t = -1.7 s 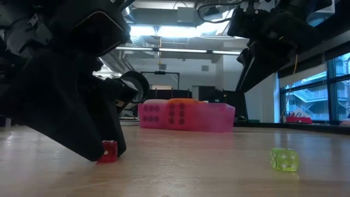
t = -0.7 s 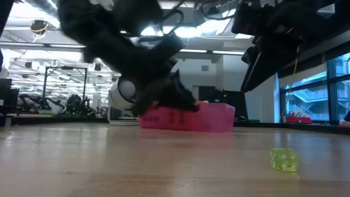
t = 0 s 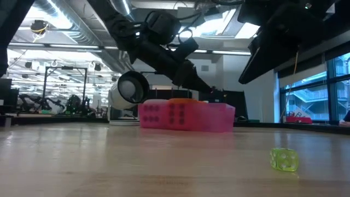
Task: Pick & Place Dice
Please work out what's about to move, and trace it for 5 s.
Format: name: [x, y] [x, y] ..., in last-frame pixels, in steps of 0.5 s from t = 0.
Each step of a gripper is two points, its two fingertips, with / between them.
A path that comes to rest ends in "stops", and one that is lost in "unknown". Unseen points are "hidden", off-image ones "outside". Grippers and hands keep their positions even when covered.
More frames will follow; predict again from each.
robot's left gripper: [209, 90]/[210, 90] [210, 96]/[211, 97] [206, 101]/[207, 102] [210, 84]/[213, 86] [196, 60]/[197, 59] [176, 49]/[177, 47] [162, 79]/[163, 78] [158, 85]/[157, 84] [161, 81]/[160, 79] stops
robot's right gripper: [243, 83]/[241, 83] [242, 83]/[240, 83] [242, 83]/[240, 83] [241, 82]/[239, 82] [260, 80]/[249, 80] [278, 30]/[258, 39] [279, 57]/[255, 66] [322, 108]/[269, 115] [303, 122]/[252, 126] [282, 127]/[242, 133] [300, 168]/[249, 166]

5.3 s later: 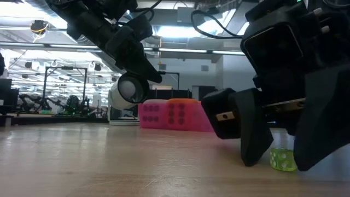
small green die: [284, 159] [270, 158] [247, 135] [211, 77] [211, 96] hidden hidden hidden hidden hidden hidden
robot's left gripper: [161, 81]/[161, 79] [161, 81]/[160, 80] [160, 82]/[159, 81] [152, 83]/[151, 82] [146, 88]/[145, 88] [145, 89]/[144, 88] [145, 89]/[144, 89] [146, 89]/[145, 89] [134, 60]/[134, 61] [122, 47]/[122, 47] [111, 32]/[111, 32]
robot's right gripper: [301, 174]/[250, 170] [277, 174]/[251, 170] [251, 145]/[234, 142] [204, 76]/[201, 73] [210, 100]/[209, 97] [215, 114]/[214, 112] [215, 115]/[214, 112] [205, 96]/[204, 95] [233, 66]/[233, 66] [263, 42]/[263, 42] [260, 37]/[260, 37]

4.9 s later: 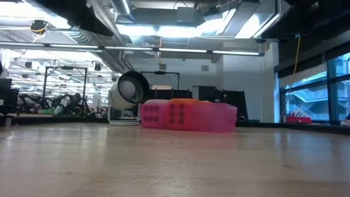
robot's left gripper: [113, 33]/[113, 33] [102, 24]/[102, 24] [94, 30]/[94, 30] [92, 34]/[92, 34] [92, 34]/[92, 34] [91, 34]/[91, 34] [91, 34]/[91, 34] [91, 34]/[91, 34] [91, 35]/[91, 35] [93, 40]/[93, 40] [93, 39]/[93, 39]
robot's right gripper: [262, 36]/[262, 37] [261, 39]/[261, 39] [258, 44]/[258, 44] [258, 44]/[257, 45] [259, 27]/[259, 27] [271, 20]/[271, 20] [273, 24]/[272, 25] [283, 23]/[283, 23] [283, 30]/[283, 31] [279, 42]/[279, 43] [279, 47]/[279, 47]

